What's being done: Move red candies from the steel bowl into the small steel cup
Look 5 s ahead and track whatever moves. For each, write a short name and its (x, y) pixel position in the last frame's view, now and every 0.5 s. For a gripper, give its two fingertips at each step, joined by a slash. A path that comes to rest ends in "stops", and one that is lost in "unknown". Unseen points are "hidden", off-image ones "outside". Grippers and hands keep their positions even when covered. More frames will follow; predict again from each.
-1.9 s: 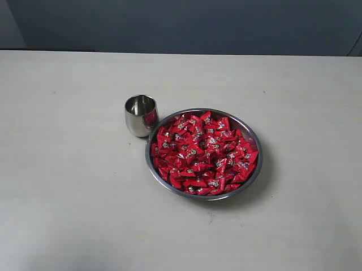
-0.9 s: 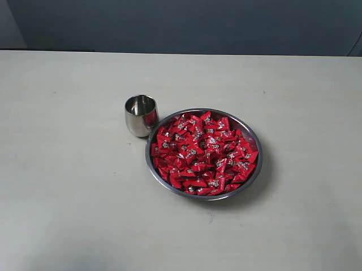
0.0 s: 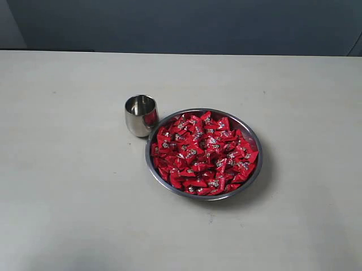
robot's right gripper: outside outside outside (343, 35)/(343, 35) (234, 121)/(234, 121) (203, 140)/(203, 140) (200, 158)/(203, 156) (195, 154)/(208, 145) (200, 165)/(212, 155) (200, 173)/(212, 163) (200, 180)/(214, 168)

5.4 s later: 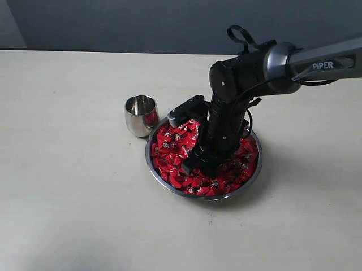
robot's right gripper: (200, 182)/(215, 170) (205, 180)/(212, 174) (202, 173)/(209, 167) (198, 148)/(205, 142) (190, 109)/(198, 104) (177, 46)/(186, 43) (141, 66)/(148, 64) (124, 96)/(132, 93) (129, 104)/(136, 100) (128, 103)/(141, 97) (142, 89)/(142, 89)

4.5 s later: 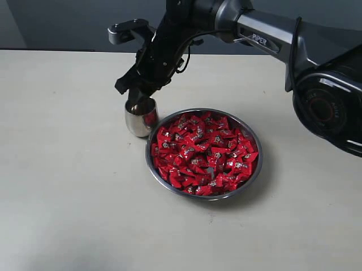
red wrapped candy: (218, 154) (218, 154) (218, 154) (218, 154) (218, 154) (218, 154) (218, 155) (217, 157) (216, 159) (212, 131) (206, 82)
robot's right gripper: (128, 103)/(141, 97) (142, 89)/(142, 89) (166, 45)/(166, 45) (238, 96)/(238, 96) (233, 138)/(233, 138) (217, 149)/(233, 146) (213, 145)/(228, 142) (211, 157)/(227, 154) (214, 160)/(220, 158) (208, 132)/(214, 130) (203, 74)/(210, 72)

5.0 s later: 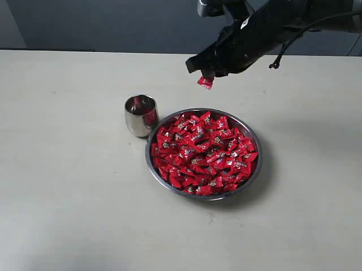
red wrapped candy: (206, 82) (171, 69) (139, 96) (141, 102) (144, 108) (146, 113) (146, 113) (146, 113) (146, 113) hidden hidden
robot's right gripper: (203, 74)/(210, 72) (165, 64)/(171, 63) (133, 90)/(139, 87) (134, 99)/(140, 96) (131, 101)/(143, 94) (135, 99)/(139, 97) (144, 63)/(145, 63) (217, 82)/(217, 82) (221, 112)/(221, 112) (212, 115)/(212, 115) (222, 130)/(222, 130)

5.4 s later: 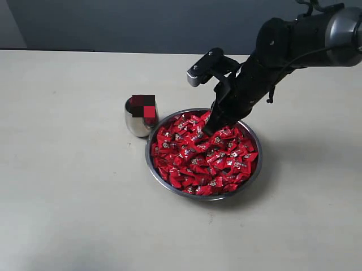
red wrapped candy: (218, 141) (218, 141) (219, 142) (219, 143) (220, 144) (220, 146) (221, 146) (219, 134) (194, 102) (156, 90) (143, 99)
robot's right gripper: (213, 126)/(214, 126) (211, 130)/(218, 121) (211, 141)/(218, 133) (210, 137)/(216, 128) (211, 145)/(217, 136) (210, 145)/(216, 137) (213, 141)/(213, 141) (212, 128)/(212, 128) (192, 79)/(192, 79) (140, 87)/(140, 87) (138, 93)/(138, 93)

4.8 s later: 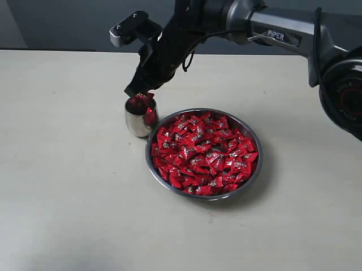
robot's right gripper: (138, 91)/(138, 91) (137, 95)/(137, 95) (137, 95)/(137, 95) (132, 101)/(142, 91) (140, 103)/(140, 103) (159, 71)/(159, 71) (200, 106)/(200, 106) (202, 126)/(202, 126) (190, 116)/(203, 111) (192, 125)/(205, 121) (189, 134)/(202, 131)

